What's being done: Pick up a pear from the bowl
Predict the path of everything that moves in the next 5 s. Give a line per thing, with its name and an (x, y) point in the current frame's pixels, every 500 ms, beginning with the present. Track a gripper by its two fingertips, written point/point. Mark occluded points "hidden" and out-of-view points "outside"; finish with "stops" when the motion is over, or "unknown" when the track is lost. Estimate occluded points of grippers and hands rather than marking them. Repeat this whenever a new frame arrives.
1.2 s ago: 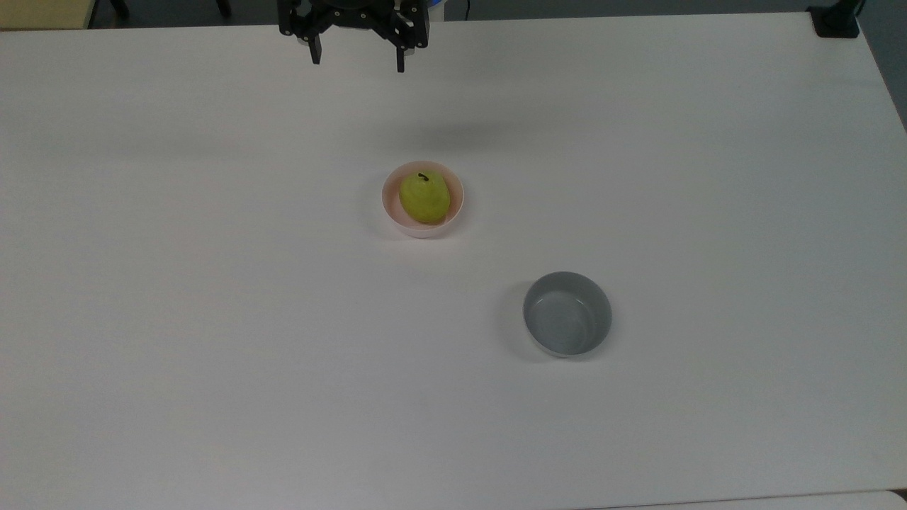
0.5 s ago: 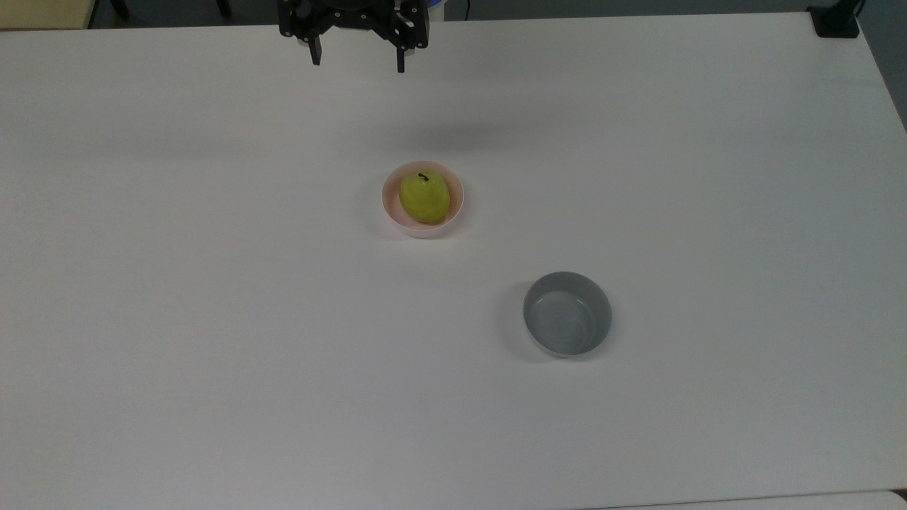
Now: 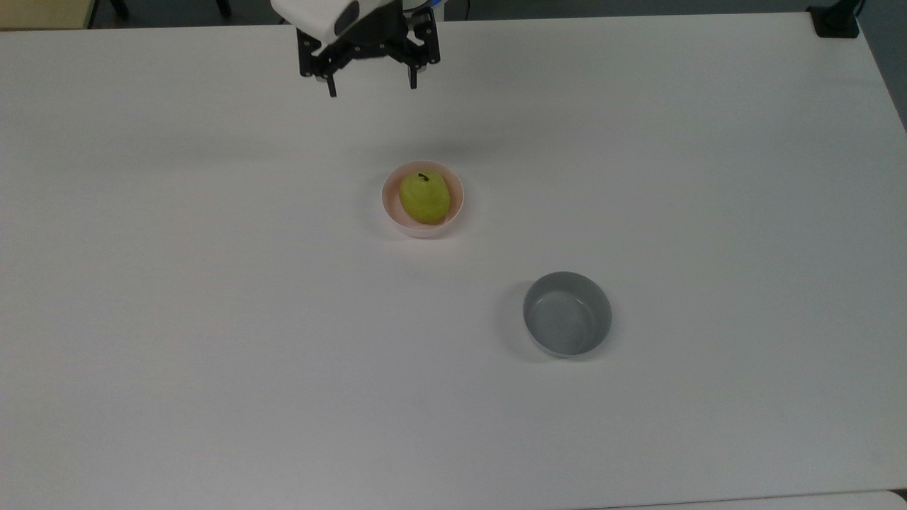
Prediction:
green pear: (424, 197) (424, 197) (425, 197) (427, 198) (428, 198) (427, 190) (403, 153) (338, 134) (309, 162) (306, 206) (302, 220)
gripper: (338, 90)/(411, 81) (388, 156)/(450, 140) (409, 187)/(463, 171) (407, 195)/(458, 179) (412, 195)/(453, 183) (412, 193)/(453, 181) (395, 148)/(442, 139) (308, 126)/(360, 124) (280, 179)/(328, 180) (290, 201)/(334, 202) (283, 214)/(329, 215)

